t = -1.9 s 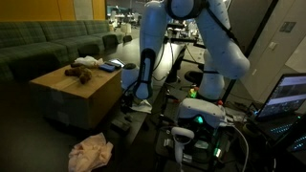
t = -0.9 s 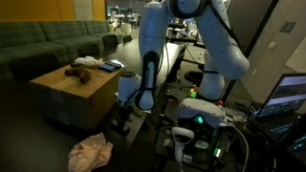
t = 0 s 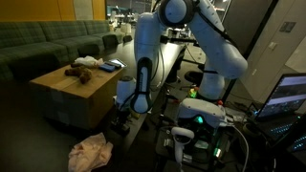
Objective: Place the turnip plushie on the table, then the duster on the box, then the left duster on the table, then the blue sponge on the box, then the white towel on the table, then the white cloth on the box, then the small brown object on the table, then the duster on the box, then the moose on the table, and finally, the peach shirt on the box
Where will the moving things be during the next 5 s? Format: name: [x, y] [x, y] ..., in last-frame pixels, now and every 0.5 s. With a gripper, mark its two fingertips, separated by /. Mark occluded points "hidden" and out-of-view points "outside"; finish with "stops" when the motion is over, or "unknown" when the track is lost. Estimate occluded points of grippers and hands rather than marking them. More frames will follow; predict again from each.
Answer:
black rectangular duster: [120, 127] [120, 127] [120, 127] [119, 127] [119, 123] [120, 115] [121, 106] [118, 94] [112, 78] [106, 71] [103, 73]
gripper: [124, 123]/[119, 133] [123, 122]/[118, 132] [122, 122]/[117, 131] [122, 124]/[119, 131] [121, 124]/[119, 127] [122, 120]/[121, 123] [125, 112]/[124, 115] [122, 95]/[121, 98] [114, 79]/[114, 82] [107, 71]/[106, 74] [105, 75]/[103, 78]

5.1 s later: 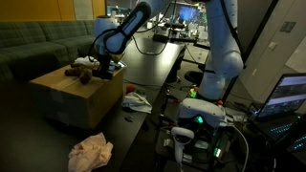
gripper: [105, 76]/[103, 79] [103, 77]/[101, 79] [102, 76]/[100, 78] [104, 73]/[98, 78] [102, 66]/[93, 72] [95, 62]/[86, 68] [87, 62]/[78, 69] [87, 63]/[78, 70] [88, 66]/[79, 73] [87, 69]/[79, 76] [84, 71]/[81, 74]

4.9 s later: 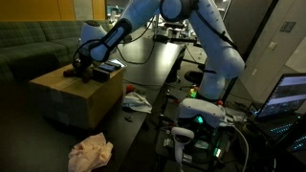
brown moose plushie: [79, 73] [77, 69] [76, 64] [85, 61] [106, 67] [124, 83] [128, 97] [124, 108] [119, 115] [118, 117] [125, 121]
gripper: [85, 71]/[81, 75] [81, 69]/[79, 71] [77, 63]/[76, 64] [88, 60]/[87, 61] [108, 66]/[107, 67] [125, 81]/[125, 82] [129, 96]/[129, 97] [125, 107]/[124, 108] [119, 114]/[118, 116] [117, 110]/[115, 116] [116, 104]/[112, 116]

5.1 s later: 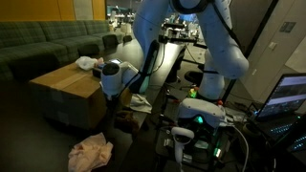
gripper: [115, 104]/[111, 116] [111, 104]/[107, 117] [109, 116]/[104, 131] [109, 131]/[100, 147] [102, 139]/[91, 156] [96, 149]/[86, 168] [90, 152]/[80, 170] [90, 151]/[82, 170] [91, 154]/outside [94, 153]/[89, 170] [92, 154]/[88, 167]

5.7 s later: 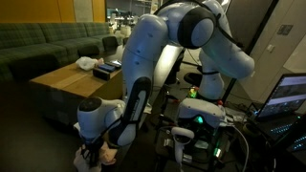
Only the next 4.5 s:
peach shirt: [94, 158] [95, 135] [97, 112] [86, 79] [77, 62] [74, 69] [73, 74] stops
gripper: [96, 156]/[96, 160] [101, 136]/[101, 141] [100, 106]/[99, 110] [89, 73]/[87, 75] [80, 58]/[77, 60] [76, 64]/[73, 67] [77, 55]/[69, 62] [85, 40]/[76, 47] [108, 31]/[99, 38] [137, 29]/[129, 36]

